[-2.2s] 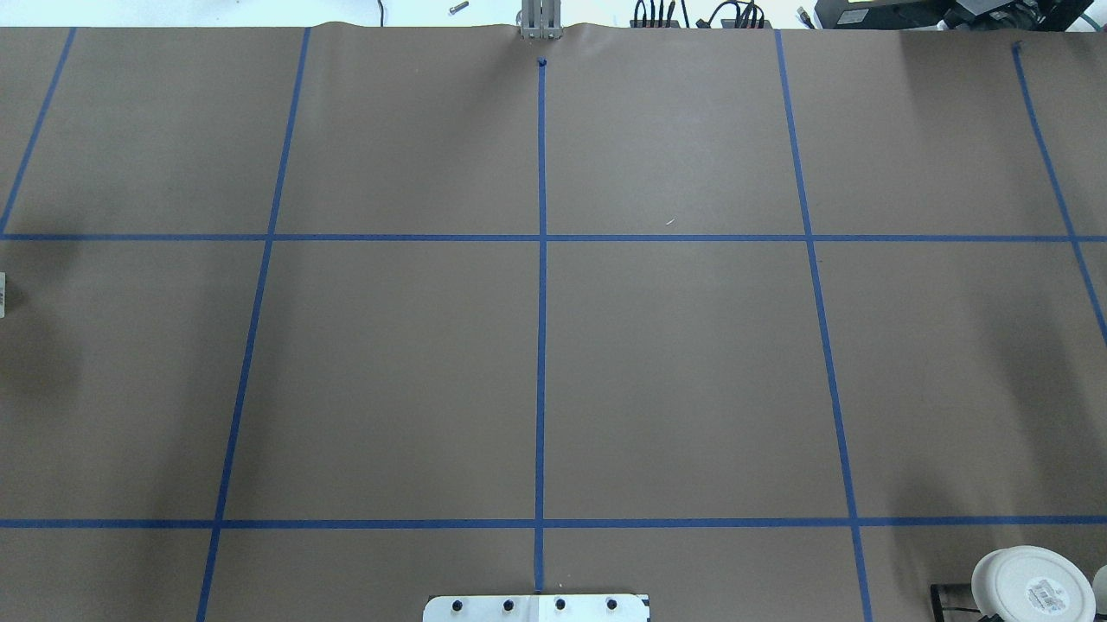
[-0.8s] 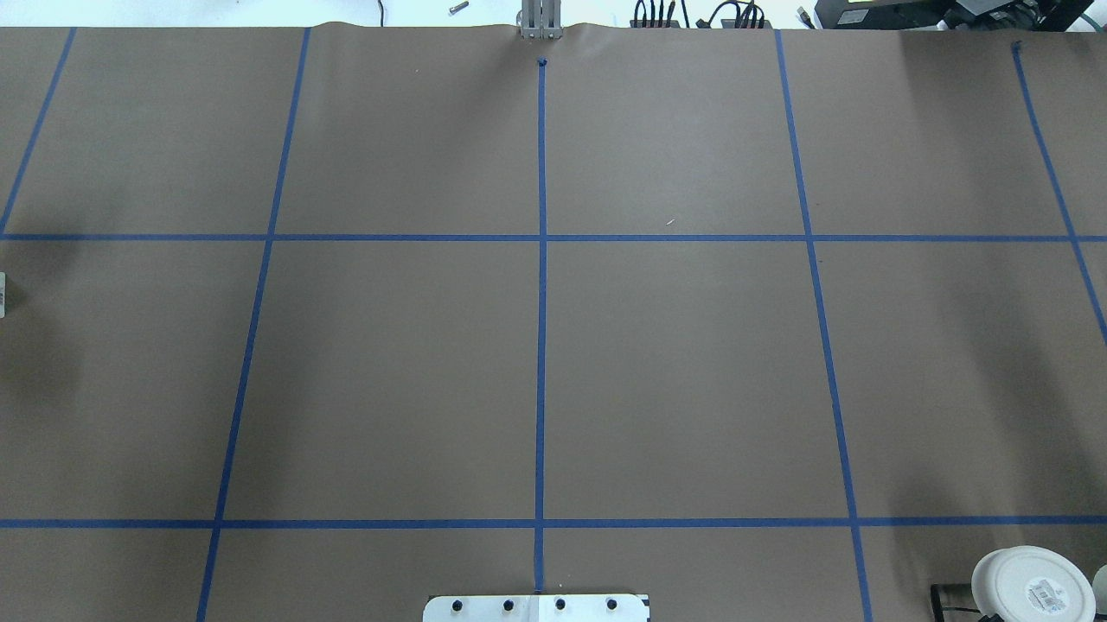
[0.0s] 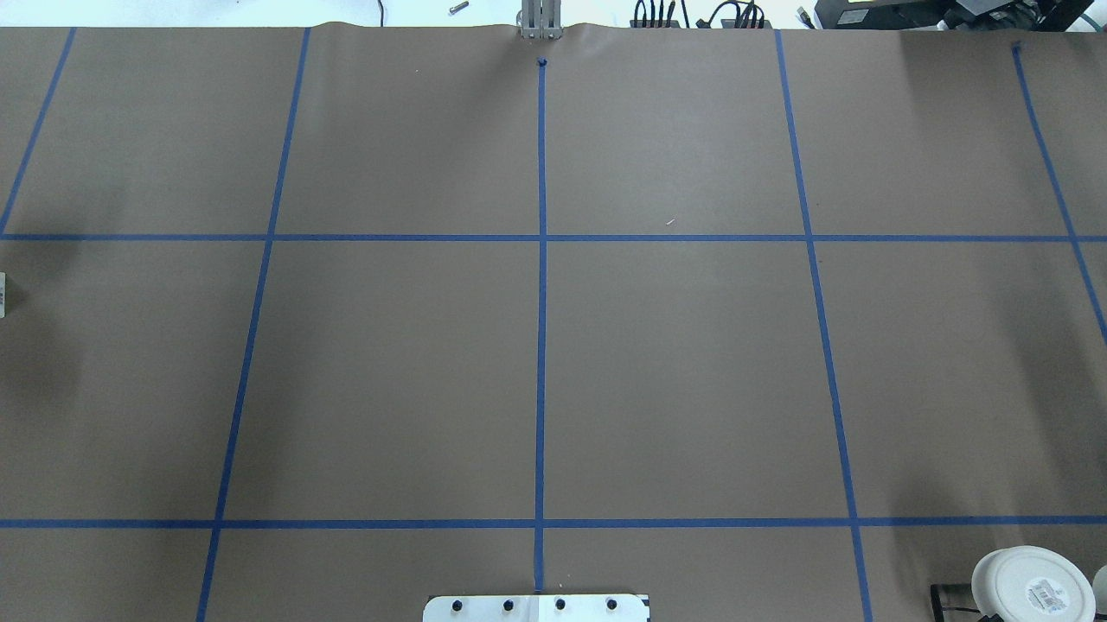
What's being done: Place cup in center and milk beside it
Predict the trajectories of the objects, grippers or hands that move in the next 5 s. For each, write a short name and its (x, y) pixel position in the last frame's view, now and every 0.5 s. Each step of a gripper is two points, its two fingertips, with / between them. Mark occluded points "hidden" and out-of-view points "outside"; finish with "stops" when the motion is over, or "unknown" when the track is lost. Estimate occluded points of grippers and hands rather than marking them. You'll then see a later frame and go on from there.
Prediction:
white mug: hidden hidden hidden hidden (1095, 223) (968, 188) (795, 195) (653, 263) hidden hidden hidden
right gripper: outside outside outside outside outside (867, 133)/(877, 142) (794, 166)/(801, 176) (651, 231)/(653, 243) (560, 276)/(560, 290) (518, 305)/(518, 319) (515, 320)/(514, 335)

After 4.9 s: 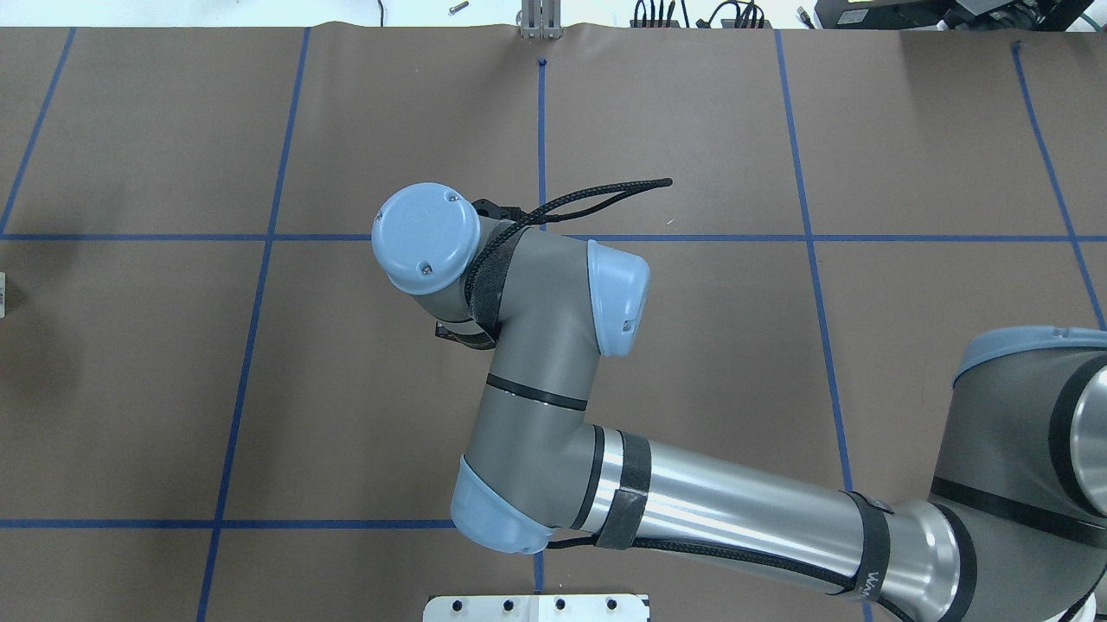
right gripper: (515, 321)/(515, 335) (509, 309)/(506, 337) (568, 193)/(566, 221) (822, 97)/(826, 121) outside outside outside outside outside outside outside

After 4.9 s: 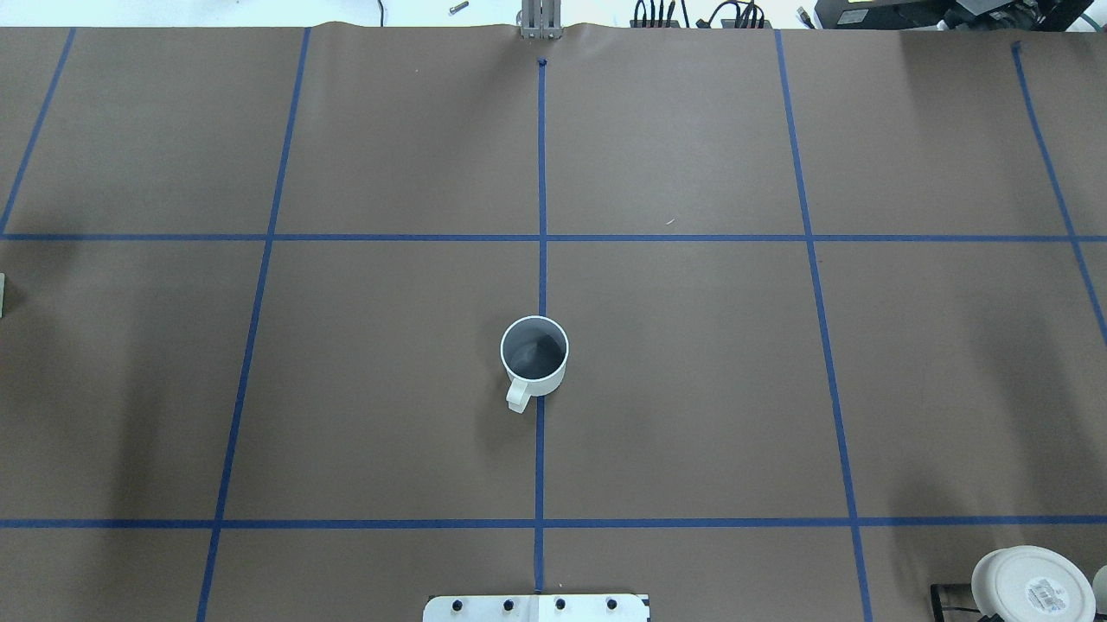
blue and white milk carton: (2, 294) (2, 294) (8, 272) (62, 251) (244, 274) (393, 303) (444, 330) (456, 337) stops
left gripper: outside outside outside outside outside (369, 267)/(375, 250) (428, 302)/(432, 284) (432, 307)/(436, 284) (411, 296)/(416, 265) (245, 228)/(254, 198) (29, 162)/(42, 136)

